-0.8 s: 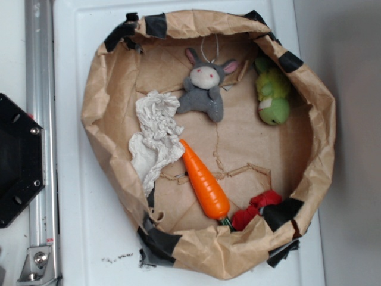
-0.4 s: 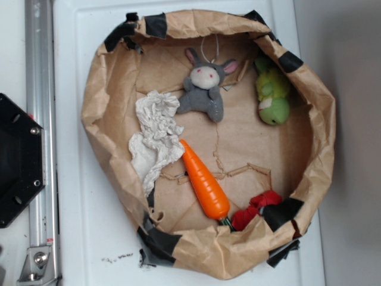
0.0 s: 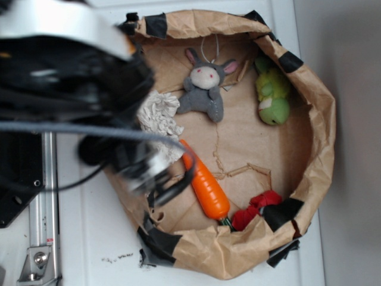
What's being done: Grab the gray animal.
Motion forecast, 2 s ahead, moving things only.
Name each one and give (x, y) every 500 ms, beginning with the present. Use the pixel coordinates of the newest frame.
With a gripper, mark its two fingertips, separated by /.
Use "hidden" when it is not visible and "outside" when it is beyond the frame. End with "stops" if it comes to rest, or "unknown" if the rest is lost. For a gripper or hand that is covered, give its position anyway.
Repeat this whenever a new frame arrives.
black robot gripper: (142, 125)/(100, 150) (208, 110)/(171, 139) (226, 83)/(190, 112) (230, 60)/(195, 86) (226, 63)/(196, 83)

